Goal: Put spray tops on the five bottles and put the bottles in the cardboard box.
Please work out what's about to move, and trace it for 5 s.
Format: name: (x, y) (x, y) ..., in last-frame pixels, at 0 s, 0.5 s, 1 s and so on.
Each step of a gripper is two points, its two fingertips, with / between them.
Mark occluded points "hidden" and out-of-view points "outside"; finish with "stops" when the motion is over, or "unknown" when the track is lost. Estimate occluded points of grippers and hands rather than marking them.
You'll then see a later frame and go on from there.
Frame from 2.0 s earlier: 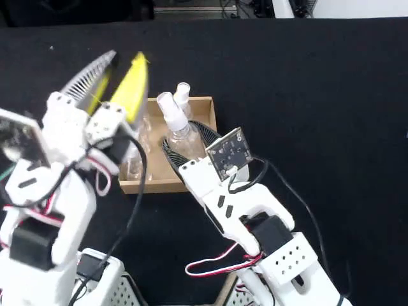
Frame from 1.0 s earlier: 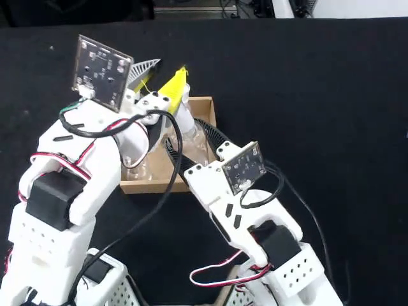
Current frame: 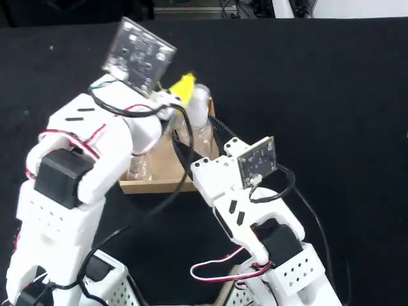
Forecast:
clear spray bottle with white top: (196, 126) (196, 125) (195, 125) (194, 124) (191, 126) (188, 132) (187, 136) (187, 138) (187, 138) (187, 138) (193, 136)
left gripper: (167, 69)/(191, 74) (125, 85)/(147, 86) (82, 100)/(103, 97) (40, 116)/(59, 109) (42, 137)/(57, 128) (43, 148)/(56, 138) stops
right gripper: (174, 130)/(207, 115) (173, 129)/(205, 115) (173, 128)/(204, 114) (172, 127)/(203, 114) (171, 128)/(201, 116) (171, 133)/(198, 121) (170, 135)/(196, 124) (170, 138)/(194, 127) (170, 138)/(194, 127) (170, 138)/(194, 127) (174, 135)/(201, 122)

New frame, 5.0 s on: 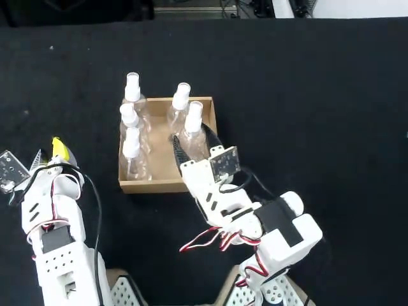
left gripper: (41, 149)/(55, 138) (41, 149)/(55, 138) (41, 149)/(55, 138) (41, 149)/(55, 138) (41, 149)/(55, 138) (41, 149)/(55, 138) (41, 149)/(55, 138) (41, 149)/(55, 138) (42, 149)/(55, 140) (51, 153)/(56, 150) (64, 166)/(69, 164)
right gripper: (174, 135)/(201, 122) (174, 135)/(202, 123) (175, 135)/(202, 124) (175, 135)/(212, 122) (176, 134)/(217, 119) (177, 131)/(219, 115) (178, 119)/(224, 101) (184, 110)/(232, 92) (234, 130)/(241, 127) (251, 166)/(257, 165) (262, 193)/(268, 191)

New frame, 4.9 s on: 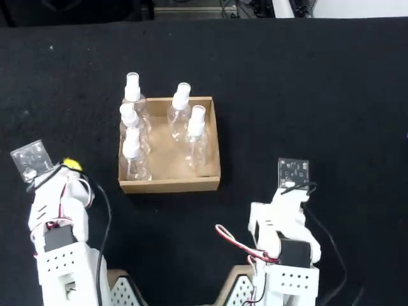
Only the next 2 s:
left gripper: (61, 162)/(66, 159) (80, 184)/(85, 183) (84, 190)/(89, 189) (85, 192)/(90, 191) (85, 193)/(91, 193)

